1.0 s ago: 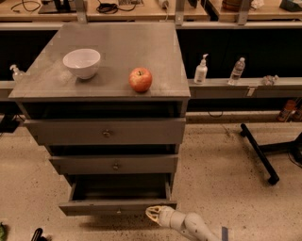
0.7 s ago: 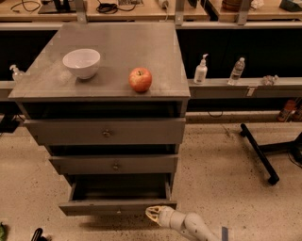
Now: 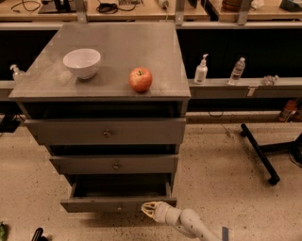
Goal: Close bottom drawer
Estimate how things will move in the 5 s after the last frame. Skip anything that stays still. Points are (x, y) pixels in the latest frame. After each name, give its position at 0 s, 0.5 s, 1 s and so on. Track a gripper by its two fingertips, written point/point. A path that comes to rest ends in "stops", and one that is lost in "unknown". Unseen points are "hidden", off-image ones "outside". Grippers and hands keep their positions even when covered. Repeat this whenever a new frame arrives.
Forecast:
grey drawer with round knob: (120, 193) (120, 192) (120, 191) (120, 191) (120, 191) (120, 191) (120, 191) (120, 191) (120, 190) (120, 188) (120, 186)
white gripper with yellow fingers: (143, 206)/(142, 209) (140, 204)/(139, 207) (138, 202)/(137, 205) (138, 202)/(137, 205) (136, 202)/(135, 205) (134, 207)/(133, 211) (131, 216)/(131, 218) (130, 214)/(130, 217) (130, 209)/(129, 212) (129, 204)/(128, 207) (128, 200)/(127, 203)

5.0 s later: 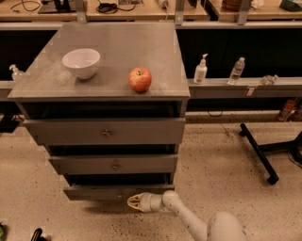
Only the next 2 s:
white gripper with yellow fingers: (128, 200)/(127, 203) (128, 194)/(128, 197) stops

